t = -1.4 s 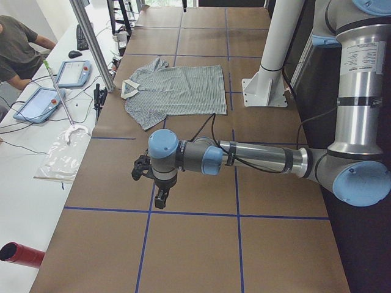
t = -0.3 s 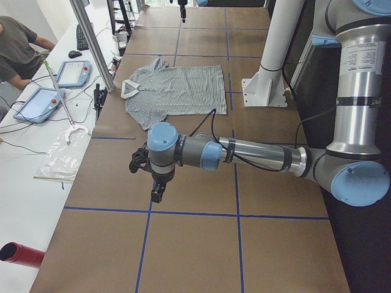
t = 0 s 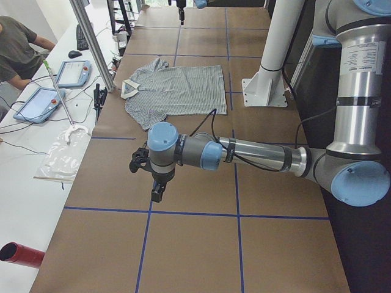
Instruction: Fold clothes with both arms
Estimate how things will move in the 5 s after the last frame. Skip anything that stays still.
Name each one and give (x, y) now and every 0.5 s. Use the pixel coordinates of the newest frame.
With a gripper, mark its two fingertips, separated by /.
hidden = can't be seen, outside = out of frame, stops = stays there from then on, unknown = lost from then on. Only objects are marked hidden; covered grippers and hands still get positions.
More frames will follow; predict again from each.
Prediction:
robot's left gripper: (159, 197)/(168, 177) (159, 193)/(168, 173) (159, 192)/(169, 172) (160, 192)/(170, 172) (159, 191)/(170, 171) (159, 190)/(170, 171) (159, 190)/(169, 171) (159, 190)/(169, 171) (158, 189)/(168, 170) (152, 183)/(163, 164) (142, 158)/(152, 141)
robot's right gripper: (178, 33)/(177, 29) (158, 48)/(162, 43) (156, 56)/(162, 51) (156, 60)/(161, 55) (156, 61)/(161, 58) (157, 60)/(157, 60) (156, 67)/(156, 67) (152, 76)/(152, 75) (148, 75)/(148, 75) (144, 74)/(147, 71) (142, 66)/(149, 61)

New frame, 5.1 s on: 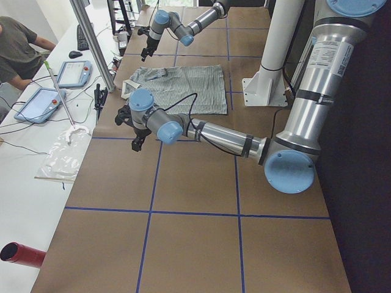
robot's left gripper: (139, 150)/(149, 135) (143, 130)/(148, 116) (140, 130)/(143, 119) (144, 130)/(146, 123) (145, 132)/(147, 125) (145, 128)/(146, 126) (145, 110)/(145, 109) (149, 102)/(149, 102) (145, 102)/(145, 101) (146, 104)/(147, 99) (163, 96)/(164, 88)
robot's right gripper: (144, 63)/(151, 58) (155, 50)/(161, 47) (163, 45)/(169, 42) (164, 46)/(169, 42) (164, 46)/(169, 42) (165, 46)/(170, 43) (165, 45)/(169, 42) (165, 46)/(170, 43) (165, 46)/(170, 43) (163, 47)/(168, 44) (176, 54)/(183, 51)

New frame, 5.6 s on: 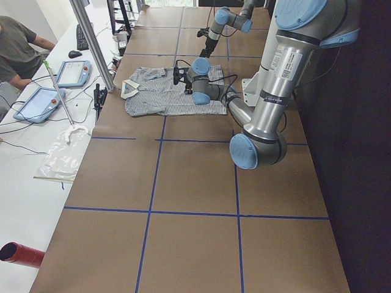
striped polo shirt: (174, 91) (174, 91) (174, 91) (174, 91) (174, 91) (175, 91) (175, 90) (175, 90) (175, 90) (179, 89) (184, 88)
robot's left gripper: (191, 93)/(191, 79) (196, 95)/(195, 81) (196, 97)/(195, 83) (196, 99)/(195, 85) (208, 99)/(206, 88) (221, 104)/(218, 94) (225, 112)/(221, 103) (225, 116)/(222, 107) (226, 117)/(223, 110) (225, 113)/(225, 113) (233, 103)/(233, 103)
robot's right gripper: (208, 66)/(213, 61) (217, 69)/(222, 64) (219, 69)/(224, 65) (220, 67)/(221, 67) (220, 64)/(220, 64) (222, 63)/(222, 63) (222, 63)/(222, 63) (222, 63)/(222, 63) (222, 63)/(222, 63) (222, 63)/(222, 63) (228, 60)/(228, 60)

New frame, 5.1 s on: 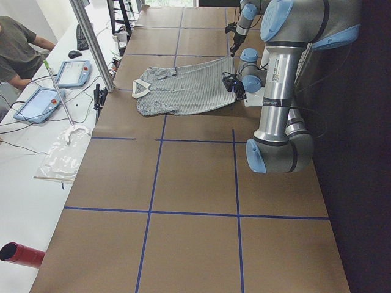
striped polo shirt: (185, 88) (179, 89) (173, 90) (168, 91) stops
robot's left gripper: (236, 101)/(236, 101) (233, 95)/(233, 95) (194, 94)/(193, 93) (163, 101)/(163, 100) (153, 110)/(153, 110) (152, 112)/(152, 112) (152, 112)/(152, 112) (152, 112)/(152, 107) (152, 109)/(151, 103) stops
robot's right gripper: (232, 58)/(232, 58) (226, 54)/(226, 54) (194, 56)/(194, 55) (169, 60)/(169, 60) (157, 64)/(157, 64) (154, 64)/(154, 64) (154, 64)/(154, 64) (153, 66)/(156, 64) (158, 65)/(162, 62) (179, 64)/(183, 62) (186, 67)/(191, 64)

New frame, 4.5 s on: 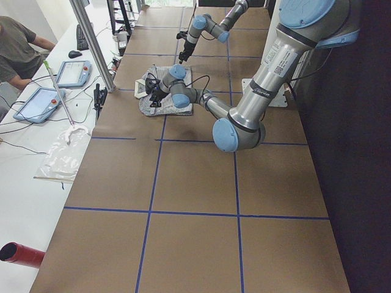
striped polo shirt: (165, 90) (165, 90) (165, 90) (176, 87) (189, 84) (201, 80) (207, 80) stops
robot's left gripper: (152, 107)/(151, 101) (152, 107)/(152, 101) (152, 107)/(152, 102) (152, 108)/(152, 102) (152, 107)/(152, 101) (154, 100)/(154, 94) (169, 94)/(168, 88) (198, 93)/(197, 86) (210, 105)/(208, 98) (211, 108)/(209, 102) (210, 109)/(209, 104)
robot's right gripper: (180, 64)/(184, 62) (186, 67)/(191, 64) (189, 69)/(193, 67) (191, 68)/(191, 68) (198, 64)/(199, 63) (231, 59)/(231, 59) (244, 61)/(246, 58) (230, 55)/(236, 50) (218, 52)/(226, 48) (215, 53)/(223, 49) (214, 53)/(222, 49)

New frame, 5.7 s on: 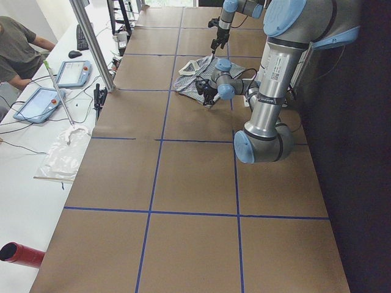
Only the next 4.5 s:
striped polo shirt: (208, 80) (208, 80) (208, 80) (208, 80) (208, 81) (207, 82) (203, 85) (192, 92) (181, 97) (180, 98)
robot's left gripper: (204, 105)/(204, 105) (203, 105)/(203, 105) (206, 109)/(205, 104) (206, 108)/(205, 104) (206, 104)/(206, 104) (200, 106)/(200, 106) (181, 107)/(181, 107) (148, 103)/(148, 103) (136, 96)/(136, 94) (148, 99)/(149, 92)
robot's right gripper: (214, 54)/(222, 50) (214, 54)/(222, 50) (214, 54)/(222, 50) (214, 55)/(222, 50) (214, 55)/(222, 50) (214, 55)/(222, 50) (214, 55)/(222, 51) (213, 56)/(221, 51) (209, 61)/(217, 57) (206, 73)/(211, 67)

